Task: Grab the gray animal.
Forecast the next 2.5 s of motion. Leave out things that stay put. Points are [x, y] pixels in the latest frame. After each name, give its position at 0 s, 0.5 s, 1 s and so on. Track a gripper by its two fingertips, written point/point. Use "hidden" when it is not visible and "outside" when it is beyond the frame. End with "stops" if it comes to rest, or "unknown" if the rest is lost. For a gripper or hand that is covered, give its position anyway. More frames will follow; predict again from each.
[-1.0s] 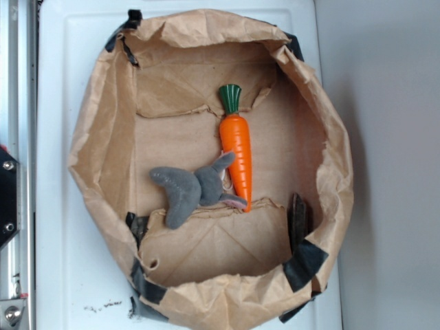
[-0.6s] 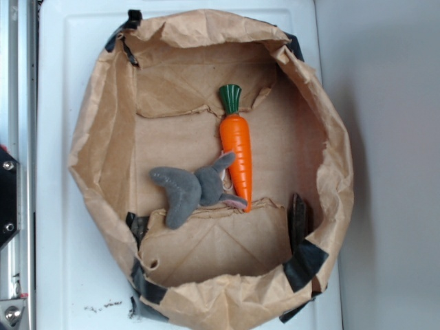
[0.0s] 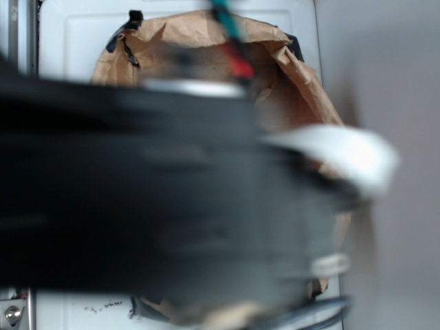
black robot gripper: [192, 117]/[192, 199] [204, 114]/[207, 197] [194, 124]/[199, 179] [190, 158]/[191, 205] [189, 180]/[189, 205] [192, 173]/[194, 197]

